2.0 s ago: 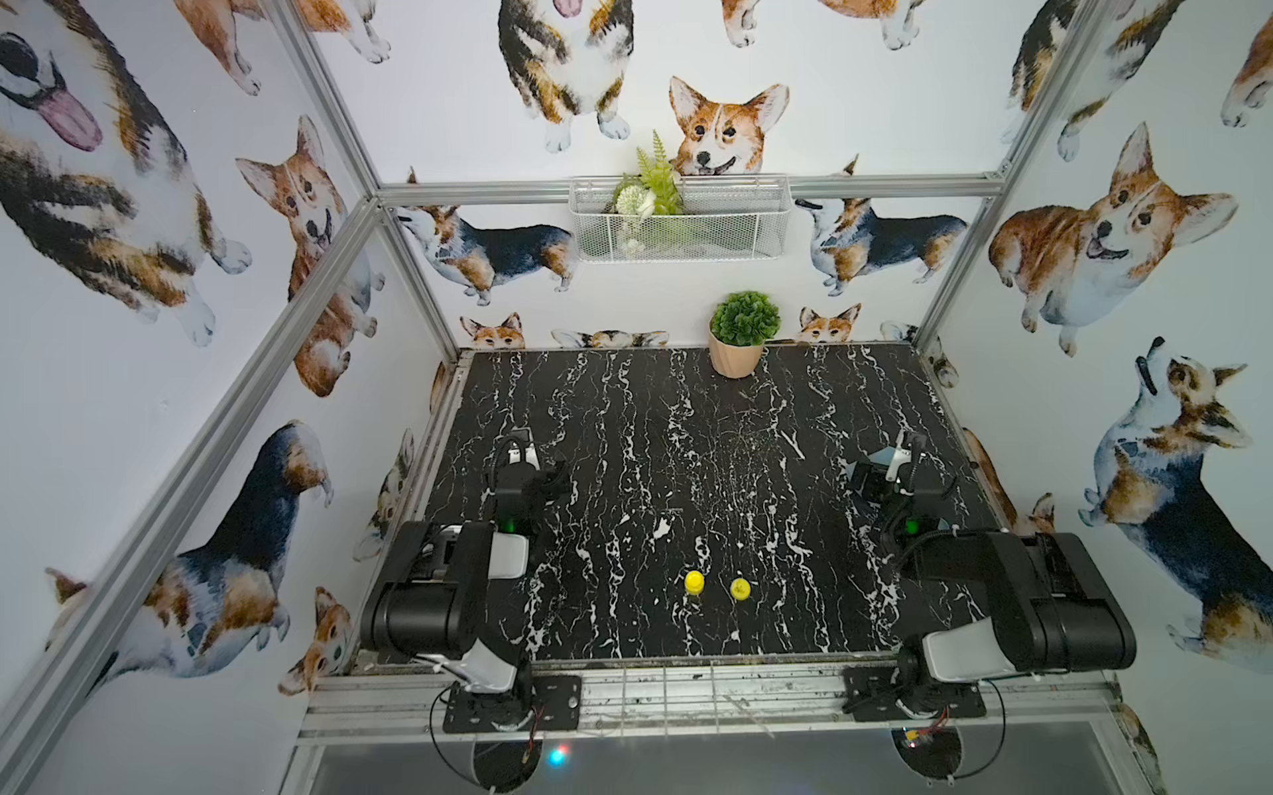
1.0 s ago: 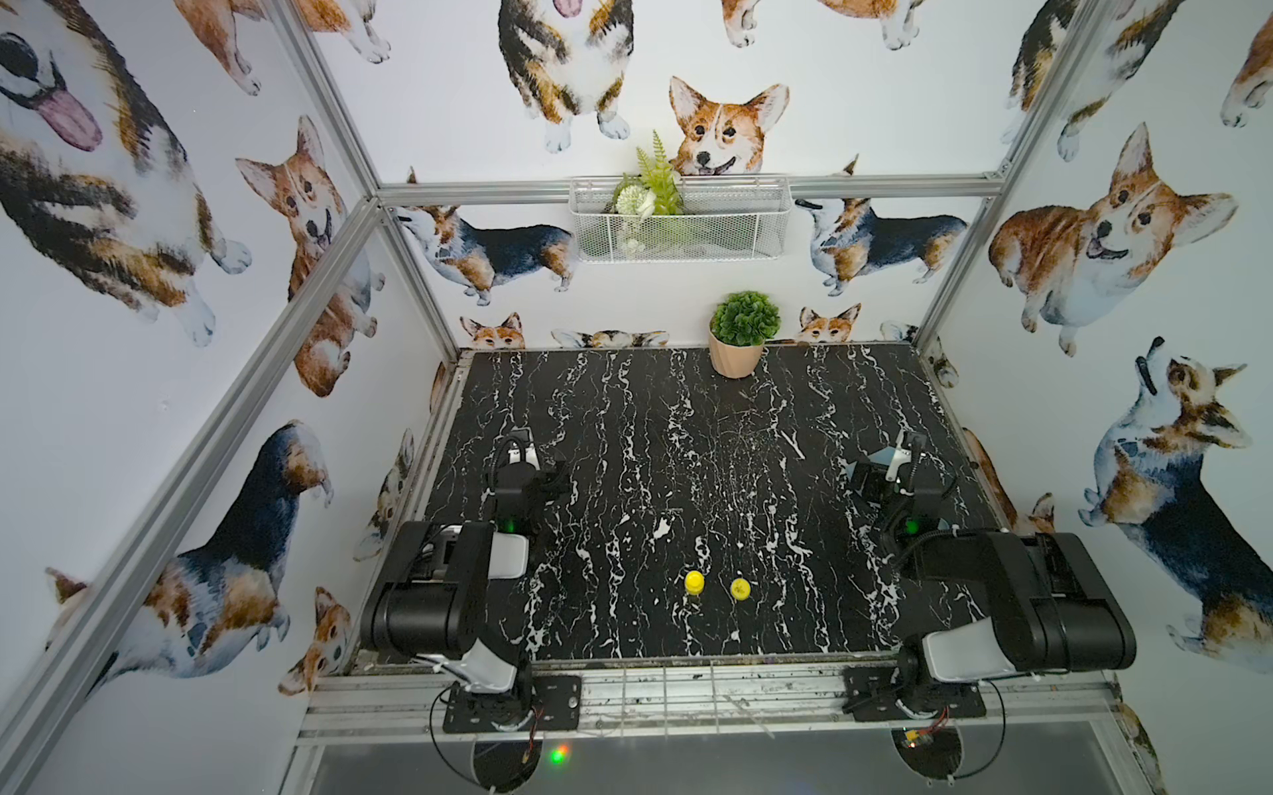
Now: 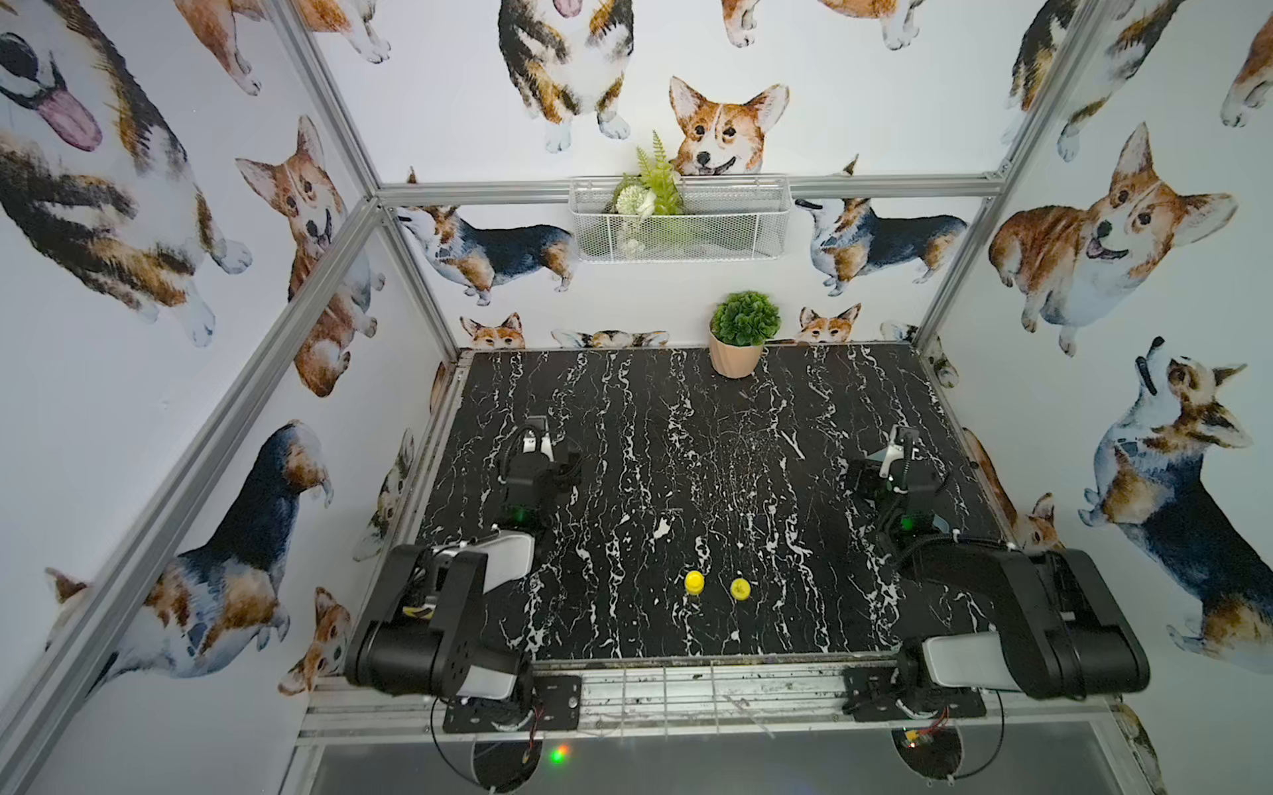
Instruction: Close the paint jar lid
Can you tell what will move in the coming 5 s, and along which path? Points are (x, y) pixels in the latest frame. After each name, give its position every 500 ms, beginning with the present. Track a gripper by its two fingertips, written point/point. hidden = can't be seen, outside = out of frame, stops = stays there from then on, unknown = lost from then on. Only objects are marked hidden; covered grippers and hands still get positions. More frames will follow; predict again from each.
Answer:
left gripper: (557, 459)/(579, 461) (585, 437)/(601, 455) (615, 509)/(627, 533) (604, 529)/(616, 551) (590, 540)/(603, 562) stops
right gripper: (843, 475)/(865, 469) (800, 465)/(812, 439) (742, 543)/(752, 519) (701, 571)/(720, 554) (703, 584)/(729, 572) (728, 592)/(756, 585) (728, 592)/(754, 586) (730, 592)/(750, 586) (724, 578)/(744, 572) (711, 570)/(731, 564) (695, 574)/(714, 568)

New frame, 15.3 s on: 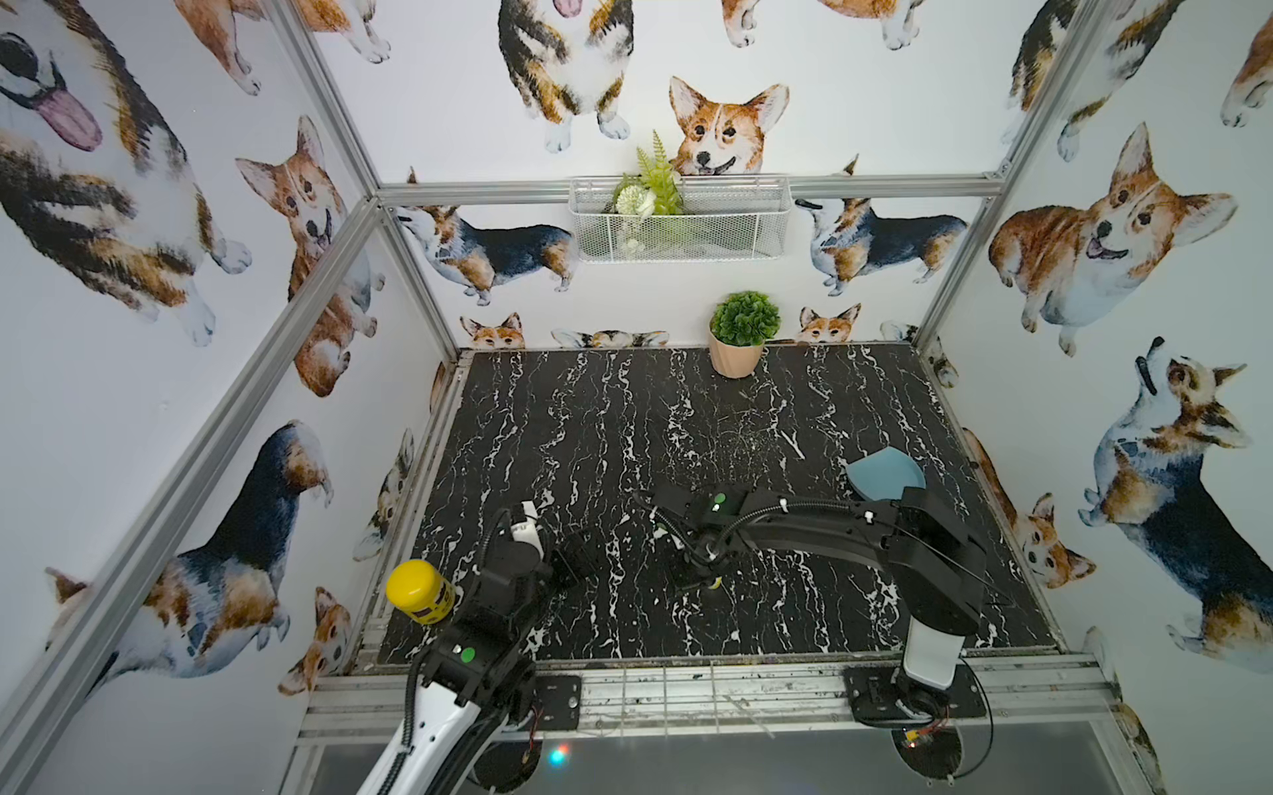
yellow jar lid: hidden hidden (712, 576) hidden hidden (758, 485) (764, 484) (765, 489) (758, 499) (752, 509) (752, 509)
small yellow paint jar: (710, 578) (711, 578) (712, 578) (712, 578) hidden (756, 489) (761, 488) (761, 494) (754, 504) (748, 515) (748, 515)
left gripper: (583, 541)/(597, 564) (587, 542)/(600, 566) (593, 542)/(605, 566) (603, 538)/(614, 562) (621, 528)/(631, 552) (678, 487)/(683, 505) (734, 499)/(733, 513) (762, 514)/(761, 528) stops
right gripper: (678, 588)/(710, 576) (689, 578)/(721, 569) (698, 572)/(730, 564) (699, 578)/(728, 572) (701, 568)/(723, 562) (729, 517)/(751, 514) (749, 495)/(773, 493) (750, 500)/(773, 499) (745, 506)/(767, 507) stops

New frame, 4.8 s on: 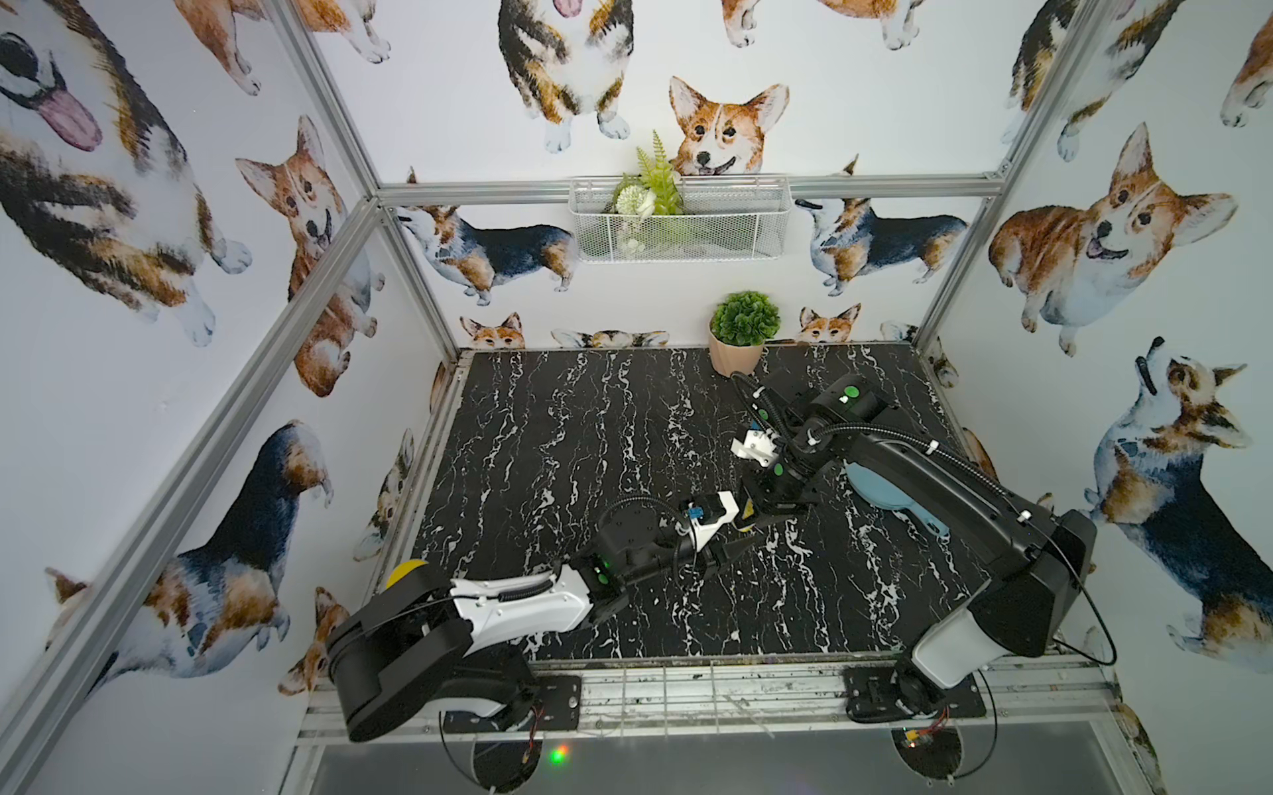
right gripper: (740, 513)/(762, 515) (740, 513)/(762, 515) (740, 512)/(764, 514) (738, 507)/(766, 511) (748, 499)/(774, 497) (752, 507)/(766, 515) (746, 517)/(767, 513) (743, 516)/(765, 511) (734, 509)/(756, 510) (734, 500)/(757, 506) (735, 487)/(761, 492)

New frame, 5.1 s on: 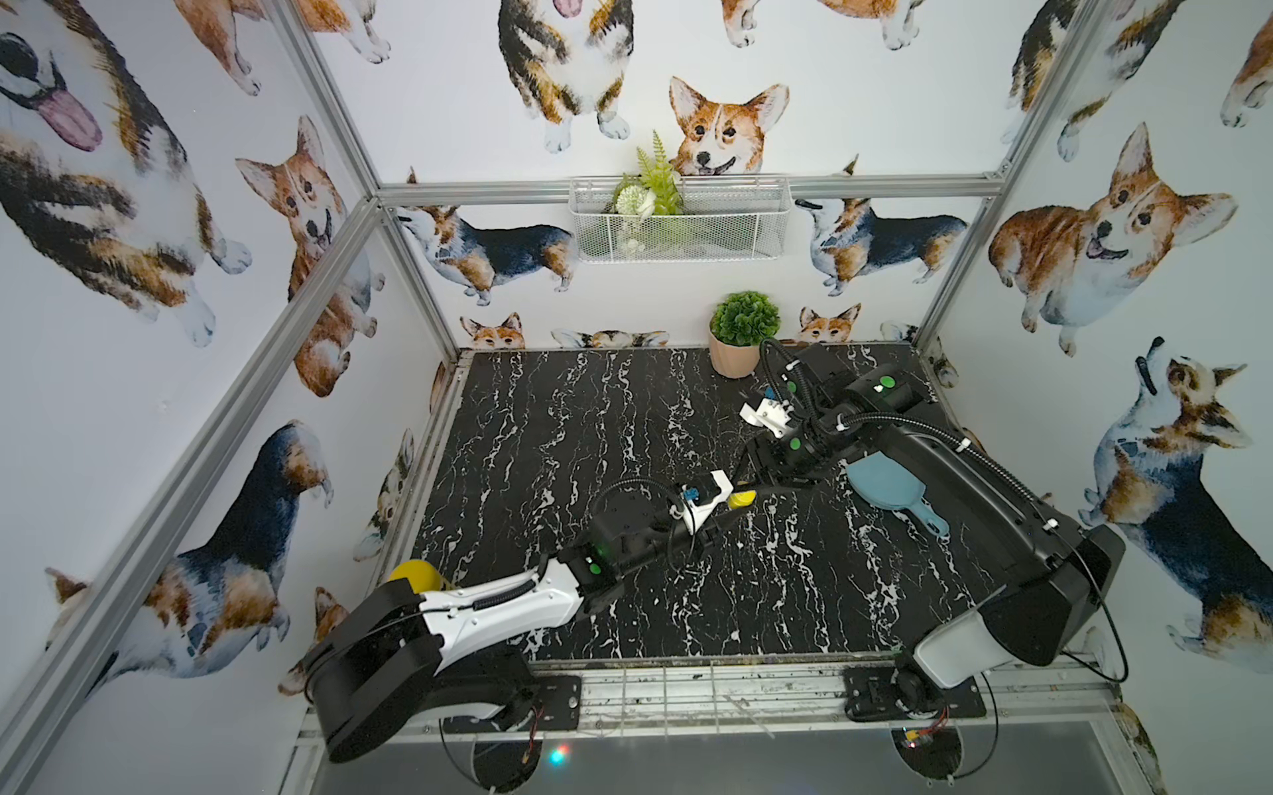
right gripper: (736, 483)/(762, 487) (739, 491)/(763, 492) (738, 500)/(761, 498) (734, 497)/(757, 497) (731, 488)/(754, 495) (730, 480)/(754, 491) (736, 464)/(763, 473) (745, 454)/(771, 460) (748, 466)/(771, 471) (735, 485)/(760, 483) (730, 487)/(756, 485)

